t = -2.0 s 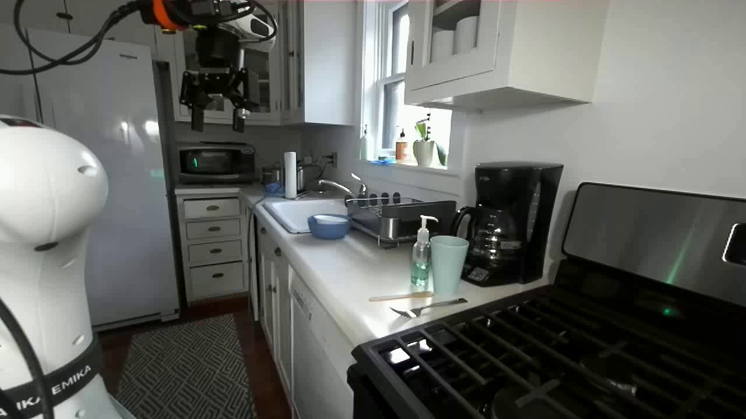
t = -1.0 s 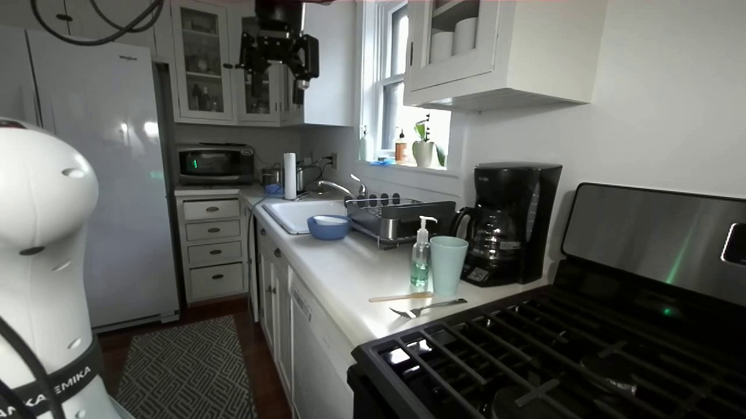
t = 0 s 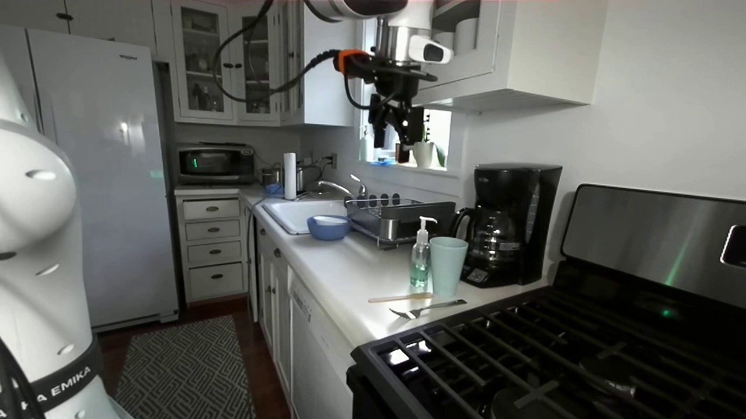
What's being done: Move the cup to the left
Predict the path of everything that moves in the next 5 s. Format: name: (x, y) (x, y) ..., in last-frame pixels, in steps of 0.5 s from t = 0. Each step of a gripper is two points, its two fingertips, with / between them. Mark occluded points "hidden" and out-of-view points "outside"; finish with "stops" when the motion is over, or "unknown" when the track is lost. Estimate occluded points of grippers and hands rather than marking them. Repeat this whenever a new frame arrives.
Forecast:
mint green cup: (448, 265) (448, 265) (448, 265) (448, 265) (448, 265) (448, 265) (449, 265) (452, 265) (453, 271) (425, 257) (367, 249)
gripper: (405, 162)/(382, 149) (417, 173)/(395, 160) (428, 189)/(409, 176) (454, 218)/(436, 202) (463, 241)/(447, 222) (466, 251)/(454, 238) (465, 259)/(455, 247) (462, 259)/(461, 257) (464, 268)/(463, 266) (437, 249)/(437, 248) (377, 242)/(376, 241)

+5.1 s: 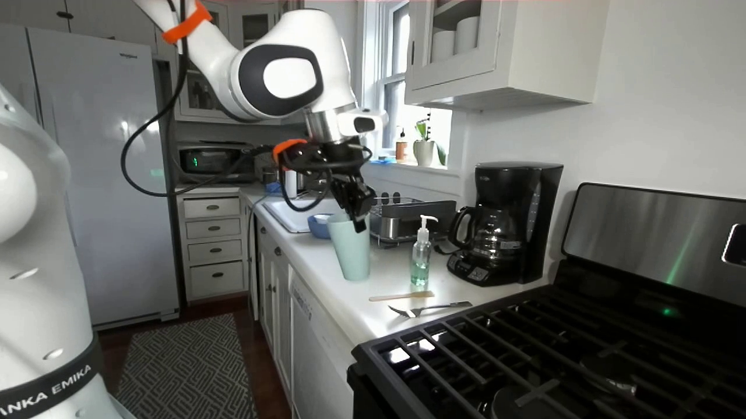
mint green cup: (351, 247) (320, 225) (306, 203) (297, 177) (298, 161) (320, 174) (328, 191) (329, 191) (339, 195) (346, 203) (351, 214)
gripper: (363, 232)/(362, 231) (321, 200)/(320, 200) (322, 199)/(321, 198) (300, 156)/(299, 156) (305, 142)/(304, 142) (330, 161)/(330, 161) (334, 180)/(333, 180) (334, 180)/(334, 180) (344, 184)/(344, 183) (356, 193)/(356, 193) (361, 205)/(360, 205)

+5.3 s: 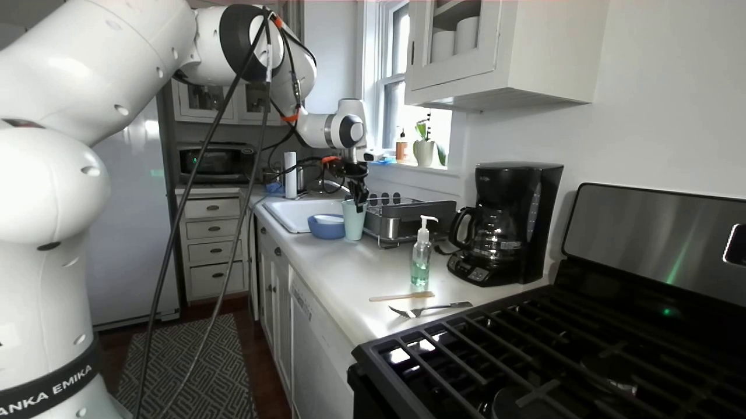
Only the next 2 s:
gripper: (360, 211)/(360, 211) (359, 212)/(356, 209) (360, 196)/(349, 189) (359, 195)/(340, 196) (334, 186)/(313, 191)

